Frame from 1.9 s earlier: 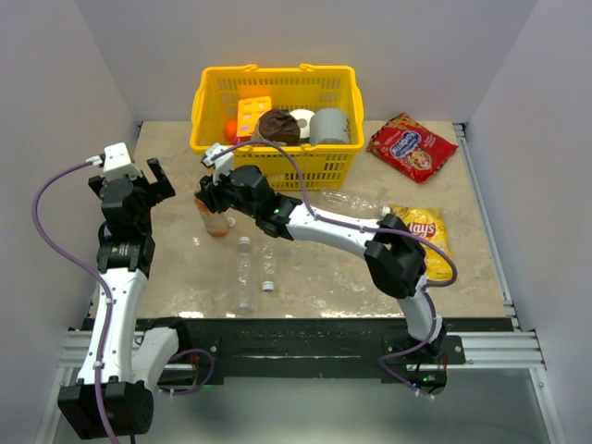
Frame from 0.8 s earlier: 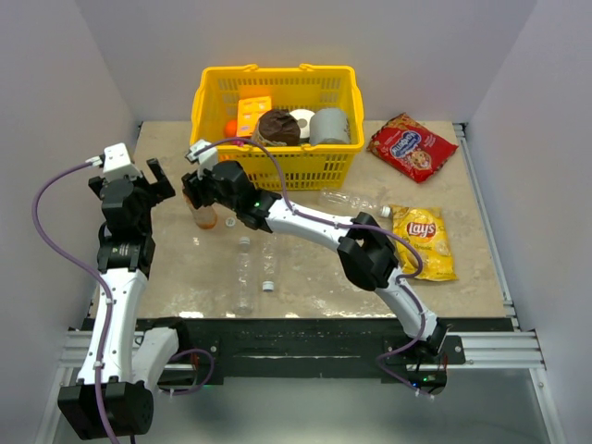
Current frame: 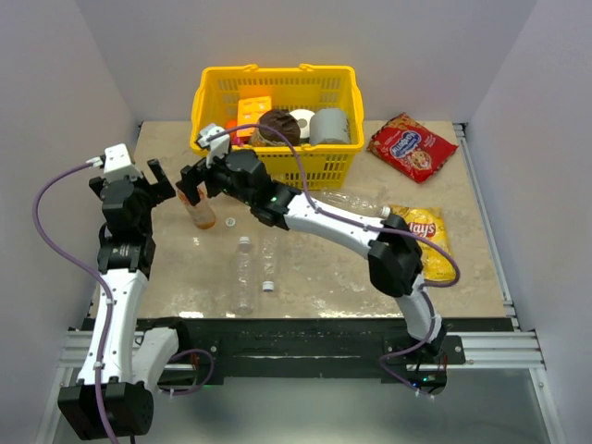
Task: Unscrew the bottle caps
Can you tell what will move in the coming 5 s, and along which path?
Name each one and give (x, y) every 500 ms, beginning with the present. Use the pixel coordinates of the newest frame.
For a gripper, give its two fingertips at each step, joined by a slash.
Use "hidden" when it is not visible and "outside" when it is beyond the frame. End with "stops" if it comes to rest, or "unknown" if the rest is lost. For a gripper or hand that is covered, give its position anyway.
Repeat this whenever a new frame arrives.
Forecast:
clear bottle with blue-topped cap: (244, 276) (244, 276) (244, 276) (246, 275) (251, 269) (275, 218) (302, 172) (307, 163) (302, 159) (302, 163) (308, 171)
clear bottle with white cap: (268, 257) (268, 257) (269, 258) (280, 259) (295, 257) (305, 256) stops
robot's left gripper: (124, 184)/(160, 173) (122, 144)/(161, 134) (142, 139)/(178, 134) (145, 139)/(182, 134) (150, 138)/(187, 135) (221, 115)/(254, 128) (280, 147)/(295, 171) (292, 159)/(303, 178) (306, 175)/(314, 190) (306, 179)/(313, 188) (308, 188)/(317, 198)
robot's right gripper: (178, 183)/(204, 162) (219, 221)/(244, 209) (230, 251)/(257, 245) (232, 260)/(259, 254) (240, 260)/(255, 257) (263, 194)/(278, 191) (301, 145)/(316, 143) (306, 149)/(319, 143) (297, 149)/(310, 142) (292, 154)/(312, 144) (313, 142)/(338, 137)

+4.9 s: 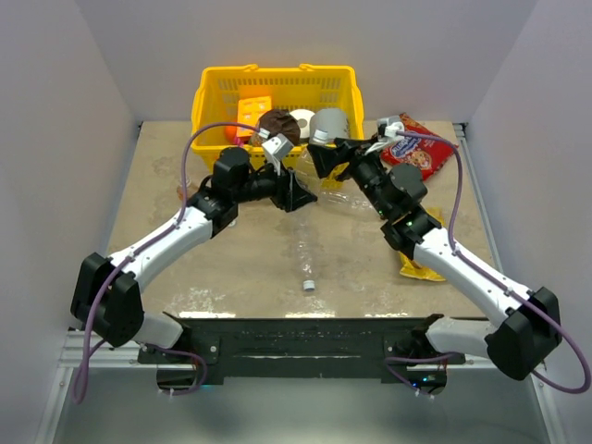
clear bottle with blue-topped cap: (307, 170) (313, 176) (317, 180) (317, 182) (317, 182) (314, 182) (311, 181) (309, 180) (307, 177) (306, 174) (304, 172)
robot's left gripper: (307, 187)/(317, 197) (310, 193)/(320, 205) (313, 196)/(322, 208) (312, 197)/(322, 209) (312, 197)/(322, 209) (310, 193)/(325, 211) (311, 195)/(321, 207) (311, 193)/(318, 206) (315, 204)/(317, 218) (315, 199)/(319, 213) (306, 186)/(315, 197)
robot's right gripper: (310, 144)/(335, 139) (321, 140)/(341, 139) (327, 137)/(340, 136) (324, 141)/(337, 141) (327, 141)/(334, 141) (319, 142)/(325, 142) (316, 142)/(322, 141) (311, 141)/(315, 138) (308, 154)/(310, 148) (311, 153)/(316, 144) (324, 140)/(339, 134)

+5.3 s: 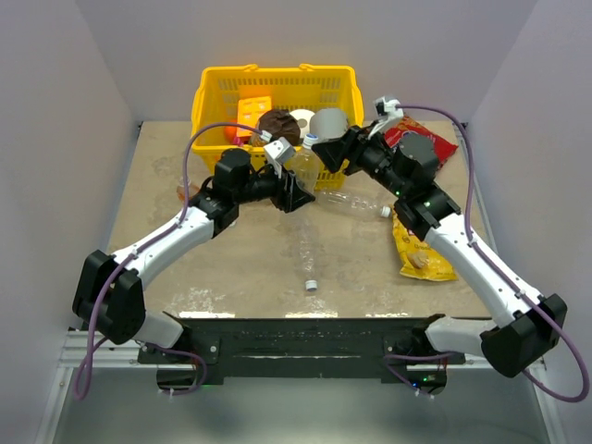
clear bottle with blue-topped cap: (303, 171) (306, 173) (308, 176) (311, 178) (311, 179) (312, 185) (309, 191) (307, 183) (303, 175) (305, 178) (305, 180)
robot's left gripper: (305, 185)/(315, 196) (307, 186)/(317, 198) (310, 189)/(320, 201) (313, 192)/(323, 204) (314, 192)/(323, 205) (321, 198)/(325, 214) (325, 211)/(324, 228) (311, 187)/(319, 203) (300, 186)/(312, 199) (303, 191)/(315, 204) (303, 191)/(315, 205)
robot's right gripper: (313, 145)/(328, 141) (306, 148)/(321, 144) (308, 146)/(323, 142) (309, 145)/(320, 143) (311, 145)/(319, 143) (308, 154)/(312, 148) (307, 173)/(308, 163) (309, 168)/(323, 146) (323, 147)/(345, 137) (307, 150)/(327, 141) (305, 150)/(320, 143)

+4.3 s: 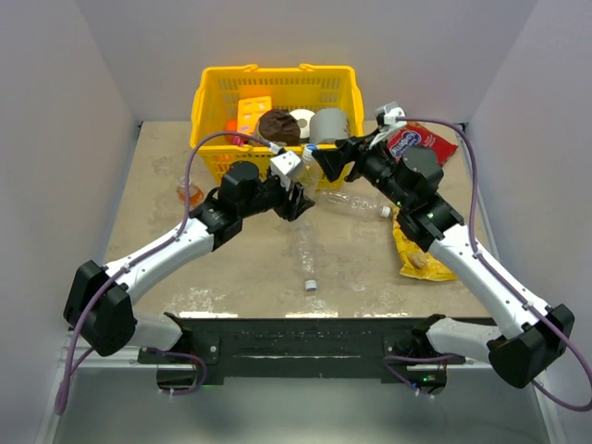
clear bottle with blue-topped cap: (304, 178) (305, 179) (305, 181) (306, 182) (307, 184) (307, 190) (307, 194) (309, 192) (309, 186) stops
robot's left gripper: (302, 189)/(314, 202) (304, 191)/(316, 205) (303, 191)/(315, 205) (303, 192)/(315, 206) (304, 193)/(315, 207) (316, 203)/(322, 219) (322, 213)/(324, 230) (320, 207)/(325, 223) (314, 197)/(322, 212) stops
robot's right gripper: (314, 151)/(336, 141) (305, 150)/(322, 143) (302, 150)/(316, 143) (302, 149)/(313, 144) (303, 149)/(311, 145) (301, 161)/(304, 153) (302, 173)/(303, 164) (311, 166)/(321, 147) (316, 152)/(333, 138) (305, 157)/(319, 145) (306, 157)/(312, 151)

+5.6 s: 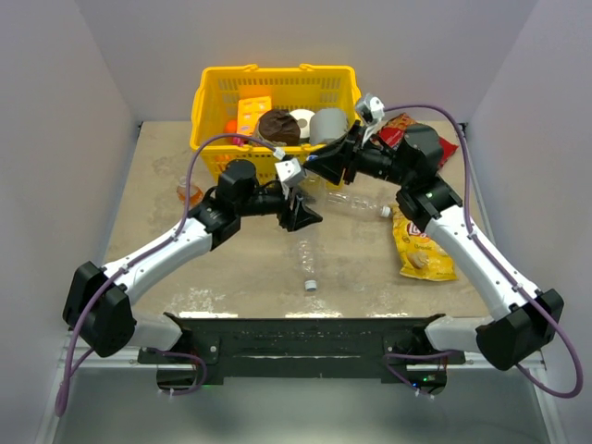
clear bottle with blue-topped cap: (307, 189) (309, 205) (310, 206) (310, 195) (309, 185) (308, 183) (308, 183) (306, 185) (304, 189) stops
robot's left gripper: (317, 202)/(323, 218) (325, 224)/(323, 241) (326, 227)/(323, 244) (325, 212)/(326, 230) (316, 196)/(323, 211) (314, 194)/(322, 209) (314, 194)/(322, 209) (313, 196)/(320, 212) (316, 210)/(316, 227) (318, 218)/(314, 235) (317, 208)/(317, 226)
robot's right gripper: (304, 163)/(308, 156) (306, 189)/(305, 178) (308, 193)/(306, 179) (317, 193)/(318, 166) (317, 156)/(328, 142) (310, 161)/(320, 148) (309, 160)/(315, 151) (307, 161)/(311, 154) (305, 172)/(306, 164) (305, 179)/(305, 169) (308, 184)/(307, 164)

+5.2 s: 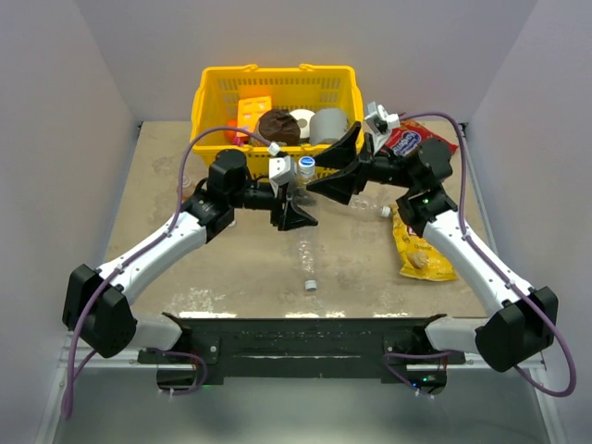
clear bottle with blue-topped cap: (302, 190) (302, 184) (303, 183) (304, 186) (305, 189) (306, 199) (308, 205) (309, 204) (309, 196) (308, 186) (307, 181)
robot's left gripper: (316, 204)/(318, 221) (311, 193)/(317, 209) (312, 194)/(319, 209) (315, 198)/(321, 213) (317, 203)/(321, 219) (323, 220)/(321, 237) (325, 225)/(320, 243) (326, 225)/(321, 243) (325, 213)/(324, 231) (315, 192)/(322, 209) (314, 192)/(322, 208)
robot's right gripper: (307, 185)/(308, 161) (315, 162)/(323, 145) (306, 165)/(314, 152) (306, 164)/(315, 152) (306, 167)/(310, 159) (310, 185)/(309, 175) (310, 189)/(308, 179) (311, 190)/(308, 180) (315, 196)/(309, 172) (321, 157)/(330, 140) (308, 163)/(317, 148)

